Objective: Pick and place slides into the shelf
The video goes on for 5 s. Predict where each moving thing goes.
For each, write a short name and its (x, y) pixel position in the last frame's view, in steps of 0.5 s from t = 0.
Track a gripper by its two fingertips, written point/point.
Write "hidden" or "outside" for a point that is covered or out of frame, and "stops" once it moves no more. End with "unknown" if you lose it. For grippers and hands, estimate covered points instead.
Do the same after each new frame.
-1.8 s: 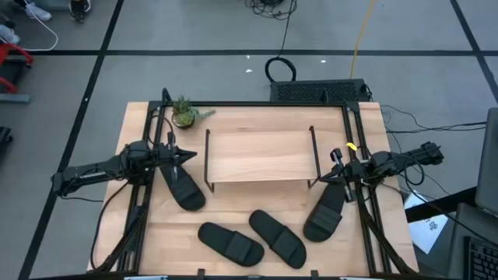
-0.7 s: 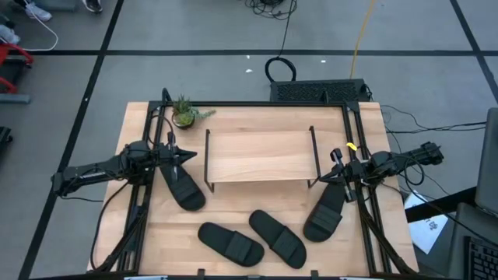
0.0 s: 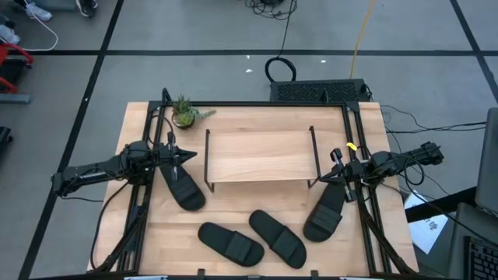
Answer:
robot's right gripper: (320, 179)/(320, 179) (320, 179)/(320, 179) (320, 179)/(320, 179) (320, 179)/(320, 179) (320, 179)/(320, 179) (320, 179)/(320, 179) (320, 178)/(320, 178) (320, 178)/(320, 178) (321, 170)/(321, 170) (332, 146)/(332, 144) (333, 181)/(332, 176)

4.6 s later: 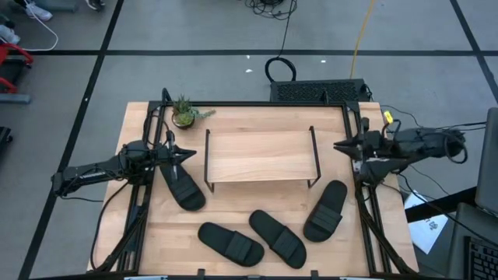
black slide sandal: (326, 211) (326, 211) (326, 211) (326, 211) (326, 211) (327, 211) (327, 211) (336, 199) (341, 177) (338, 144) (320, 117)
robot's right gripper: (334, 148)/(334, 146) (332, 185)/(331, 178) (331, 202)/(332, 191) (328, 211)/(330, 202) (327, 219)/(328, 211) (327, 219)/(327, 213) (329, 221)/(329, 221) (337, 218)/(337, 217) (346, 191)/(346, 191) (341, 165)/(341, 165) (321, 134)/(321, 134)

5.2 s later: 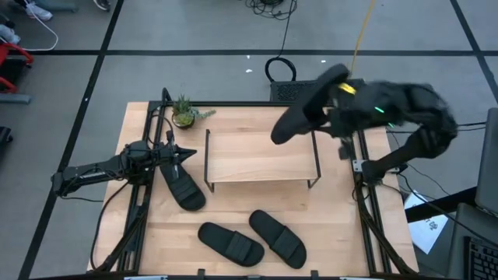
black slide sandal: (309, 106) (288, 126) (290, 137) (293, 149) (296, 156) stops
robot's right gripper: (309, 128)/(309, 128) (293, 140)/(293, 140) (295, 156)/(295, 156) (297, 158)/(297, 158) (302, 161)/(302, 160) (299, 160)/(298, 158) (298, 160)/(296, 152) (296, 147)/(294, 135) (299, 139)/(299, 138) (321, 136)/(321, 136) (331, 142)/(331, 141)

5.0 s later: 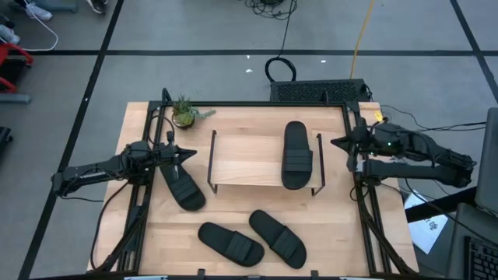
robot's right gripper: (331, 142)/(331, 141) (332, 167)/(332, 167) (330, 183)/(330, 183) (322, 205)/(322, 205) (321, 200)/(321, 200) (321, 195)/(321, 195) (321, 188)/(321, 188) (320, 185)/(320, 185) (319, 190)/(319, 190) (330, 165)/(330, 165) (340, 147)/(340, 147)

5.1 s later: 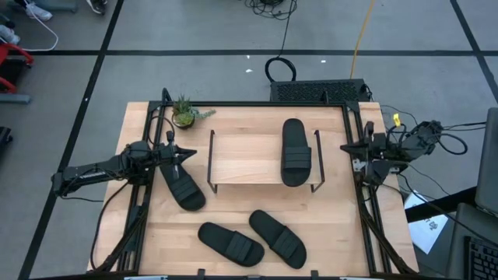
robot's left gripper: (197, 152)/(197, 152) (197, 152)/(197, 152) (197, 152)/(197, 152) (197, 152)/(197, 152) (197, 152)/(197, 152) (197, 152)/(197, 152) (197, 152)/(197, 152) (197, 152)/(197, 152) (191, 142)/(191, 142) (191, 143)/(191, 143) (192, 160)/(194, 167)
robot's right gripper: (340, 148)/(340, 148) (325, 187)/(325, 187) (322, 169)/(322, 169) (324, 163)/(324, 163) (326, 173)/(326, 173) (325, 190)/(325, 190) (327, 197)/(327, 197) stops

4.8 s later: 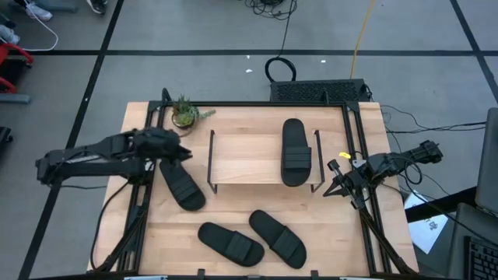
black slide sandal: (182, 185) (182, 185) (182, 185) (182, 185) (182, 185) (183, 187) (183, 180) (184, 169) (197, 160) (221, 141) (237, 137)
robot's left gripper: (191, 154)/(193, 158) (188, 161)/(194, 171) (177, 174)/(184, 185) (182, 179)/(188, 190) (187, 186)/(190, 196) (190, 196)/(190, 197) (186, 191)/(186, 191) (188, 189)/(188, 189) (198, 179)/(198, 179) (218, 154)/(218, 154) (235, 154)/(235, 154)
robot's right gripper: (324, 196)/(324, 196) (325, 201)/(325, 201) (326, 202)/(326, 202) (326, 202)/(326, 202) (326, 201)/(326, 201) (326, 201)/(326, 201) (327, 201)/(327, 201) (327, 201)/(327, 201) (328, 200)/(328, 200) (329, 189)/(329, 189) (324, 182)/(324, 182)

